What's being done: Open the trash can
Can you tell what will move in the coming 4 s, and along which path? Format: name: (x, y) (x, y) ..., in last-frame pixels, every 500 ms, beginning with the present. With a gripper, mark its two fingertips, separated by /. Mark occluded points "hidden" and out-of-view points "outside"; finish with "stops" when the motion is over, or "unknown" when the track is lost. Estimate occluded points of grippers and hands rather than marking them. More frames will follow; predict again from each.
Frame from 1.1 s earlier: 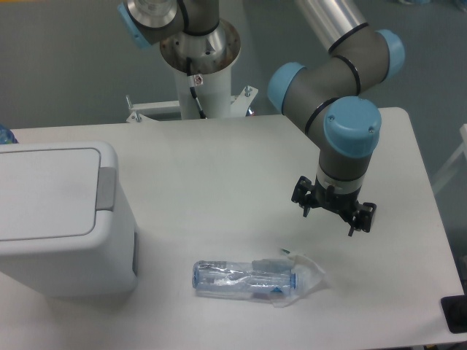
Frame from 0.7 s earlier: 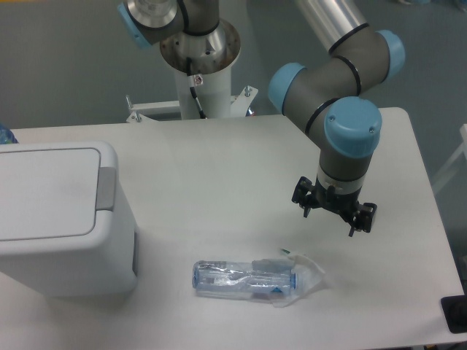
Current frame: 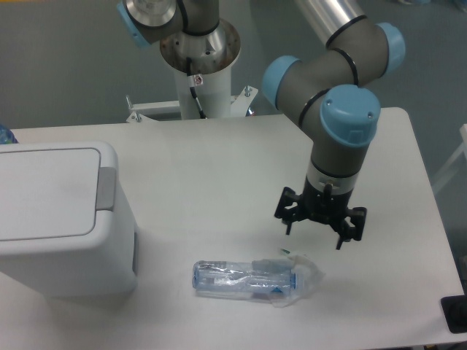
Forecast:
gripper: (339, 244)/(293, 231) (288, 253)/(237, 243) (193, 205)/(135, 191) (178, 205)/(123, 192) (168, 212)/(114, 200) (169, 210)/(115, 199) (169, 212)/(113, 201) (242, 226)/(187, 224) (298, 232)/(247, 225)

